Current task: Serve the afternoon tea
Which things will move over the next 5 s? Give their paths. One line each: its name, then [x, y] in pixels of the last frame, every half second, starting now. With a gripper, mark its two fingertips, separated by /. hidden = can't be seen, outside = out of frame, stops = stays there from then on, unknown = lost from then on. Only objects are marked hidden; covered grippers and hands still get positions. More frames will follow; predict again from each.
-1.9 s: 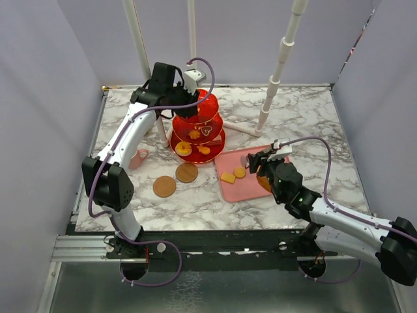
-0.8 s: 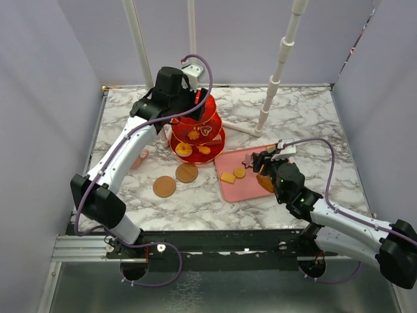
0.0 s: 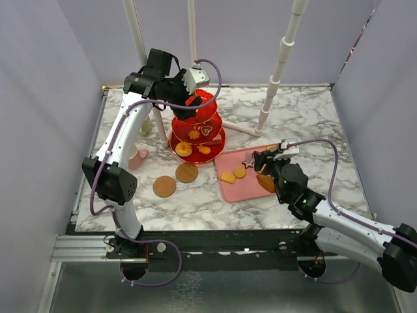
red three-tier cake stand: [197, 128] [197, 128] [197, 128] [197, 128] [197, 128] [197, 128] [197, 128] [198, 129] [202, 128] [208, 129] [208, 129]
yellow donut: [184, 149] [184, 149] [184, 149] [184, 149] [184, 149] [184, 149] [185, 149] [187, 152] [199, 155] [211, 157] [212, 157]
blue donut: hidden hidden hidden hidden hidden hidden hidden [184, 140] [190, 145] [200, 149] [201, 149]
orange flower cookie: [194, 134] [194, 134] [194, 134] [194, 134] [194, 134] [194, 134] [195, 134] [198, 135] [205, 134] [213, 135] [214, 135]
heart cookie: [206, 130] [206, 130] [206, 130] [206, 130] [206, 130] [206, 130] [206, 129] [208, 129] [211, 125] [216, 125] [217, 124]
orange fish-shaped pastry: [203, 150] [203, 150] [203, 150] [203, 150] [203, 150] [203, 150] [204, 149] [206, 148] [213, 144] [222, 144] [223, 144]
robot's left gripper: [187, 97]/[195, 115] [193, 90]/[198, 109] [195, 94]/[199, 104] [185, 85]/[190, 105] [191, 81]/[193, 102] [195, 81]/[197, 100] [197, 87]/[198, 96] [202, 87]/[205, 96] [197, 87]/[204, 94] [195, 90]/[204, 95] [194, 90]/[203, 95]
robot's right gripper: [256, 151]/[269, 150] [257, 150]/[270, 149] [258, 149]/[271, 148] [258, 149]/[271, 148] [260, 147]/[273, 146] [260, 147]/[273, 146] [259, 148]/[272, 147] [258, 149]/[270, 148] [256, 149]/[269, 148] [251, 150]/[264, 149] [248, 151]/[260, 149]

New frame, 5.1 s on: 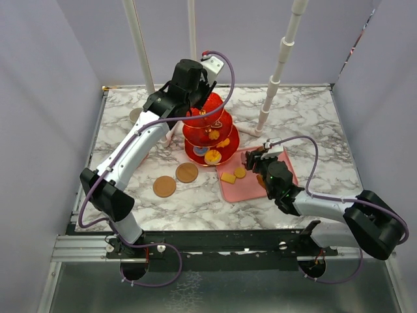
red three-tier cake stand: [208, 129] [216, 129] [216, 129] [216, 129] [216, 128] [216, 128] [213, 127] [205, 127] [201, 127] stops
pink-tipped serving tongs: [256, 153] [258, 154] [262, 155] [263, 155] [265, 156] [266, 156] [266, 156] [267, 156] [269, 158] [272, 161] [278, 161]
yellow donut: [212, 157] [216, 158] [216, 158] [216, 158] [216, 158] [216, 158] [214, 157] [207, 154] [202, 153] stops
blue donut: [201, 149] [205, 148] [205, 148] [205, 148] [205, 148] [204, 147] [202, 147] [194, 146] [189, 145] stops
orange flower cookie: [214, 135] [220, 134] [220, 134] [220, 134] [221, 133] [221, 133] [219, 132] [211, 131] [207, 131] stops
orange fish-shaped pastry: [223, 143] [226, 145] [226, 145] [226, 145] [226, 145] [226, 145] [224, 144] [215, 141] [210, 140] stops
robot's left gripper: [195, 90]/[204, 96] [195, 81]/[214, 94] [200, 82]/[219, 97] [197, 80]/[208, 89] [204, 81]/[213, 89] [209, 82]/[211, 84] [206, 81]/[207, 83] [200, 82]/[201, 84] [194, 81]/[199, 87] [181, 75]/[202, 94] [178, 87]/[199, 106]
robot's right gripper: [248, 151]/[260, 149] [249, 152]/[262, 150] [254, 152]/[267, 152] [256, 152]/[269, 151] [257, 152]/[269, 152] [258, 153]/[269, 152] [258, 153]/[269, 152] [258, 153]/[270, 152] [260, 154]/[272, 154] [264, 160]/[276, 161] [271, 161]/[283, 163]

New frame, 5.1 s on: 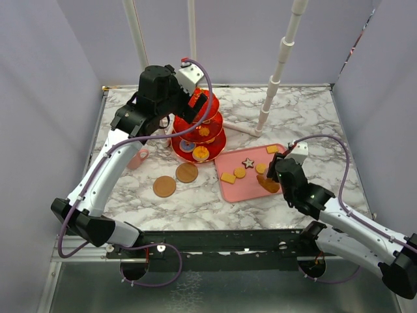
brown croissant: [267, 183] [267, 183] [267, 183] [265, 180] [262, 176] [259, 172] [219, 143] [199, 136] [191, 133] stops
pink-tipped serving tongs: [280, 160] [281, 162] [282, 165] [277, 163] [272, 161] [267, 158] [234, 136] [214, 129] [204, 127] stops
robot's left gripper: [179, 88]/[200, 107] [179, 90]/[201, 109] [178, 85]/[201, 104] [178, 81]/[201, 100] [178, 81]/[201, 100] [175, 80]/[199, 99] [174, 83]/[197, 101] stops
robot's right gripper: [272, 163]/[284, 165] [274, 165]/[288, 168] [274, 166]/[289, 171] [271, 169]/[286, 173] [265, 171]/[278, 174] [260, 160]/[271, 160] [219, 134]/[228, 130] [200, 130]/[208, 126] [193, 128]/[201, 123] stops

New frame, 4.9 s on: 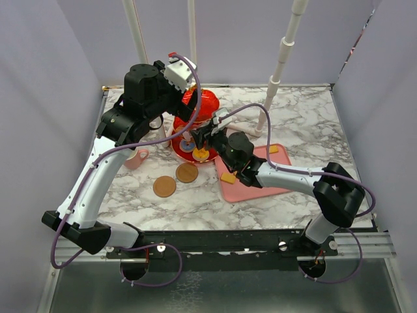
round yellow biscuit: hidden hidden hidden hidden hidden hidden [261, 168] [261, 168] [261, 168] [248, 146] [219, 122]
pink-tipped serving tongs: [203, 128] [204, 129] [204, 129] [212, 133] [234, 145] [252, 152] [265, 153] [268, 155] [268, 154] [257, 134] [232, 112]
robot's right gripper: [191, 130]/[202, 123] [192, 132]/[204, 125] [191, 131]/[204, 123] [194, 133]/[208, 125] [218, 137]/[232, 130] [242, 154]/[257, 152] [257, 154]/[271, 156] [260, 156]/[275, 158] [262, 157]/[272, 158] [250, 131]/[260, 130] [220, 114]/[229, 111]

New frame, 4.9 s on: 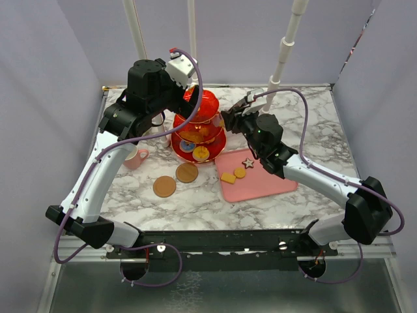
round yellow biscuit: [240, 172] [240, 172] [240, 172] [240, 172] [240, 172] [240, 172] [240, 172] [240, 172] [239, 172] [240, 164] [228, 116]
pink-tipped serving tongs: [233, 111] [229, 115] [229, 118] [240, 121] [250, 152] [250, 157] [246, 155] [245, 154] [243, 152] [246, 146] [242, 105]
robot's right gripper: [223, 111]/[233, 109] [217, 114]/[226, 111] [216, 120]/[229, 115] [228, 122]/[241, 116] [241, 158]/[253, 155] [242, 162]/[255, 160] [239, 160]/[252, 157] [239, 159]/[251, 157] [236, 158]/[249, 155] [239, 152]/[250, 149] [234, 113]/[245, 109]

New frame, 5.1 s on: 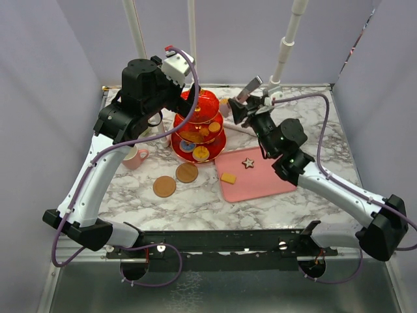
round yellow biscuit: [225, 104] [209, 104] stops
rectangular yellow biscuit: [227, 177] [227, 177] [227, 177] [227, 177] [227, 177] [228, 177] [229, 178] [227, 173] [218, 150] [210, 127] [203, 109]
pink-tipped serving tongs: [241, 95] [216, 89] [212, 87] [226, 106] [237, 147] [235, 162] [232, 164] [229, 160] [226, 139] [222, 119] [219, 103]
robot's right gripper: [230, 99]/[241, 94] [205, 96]/[215, 89] [202, 93]/[216, 83] [223, 105]/[238, 94] [229, 157]/[240, 147] [227, 169]/[237, 158] [224, 171]/[234, 160] [223, 171]/[233, 160] [227, 172]/[234, 165] [225, 142]/[232, 134] [201, 104]/[209, 95]

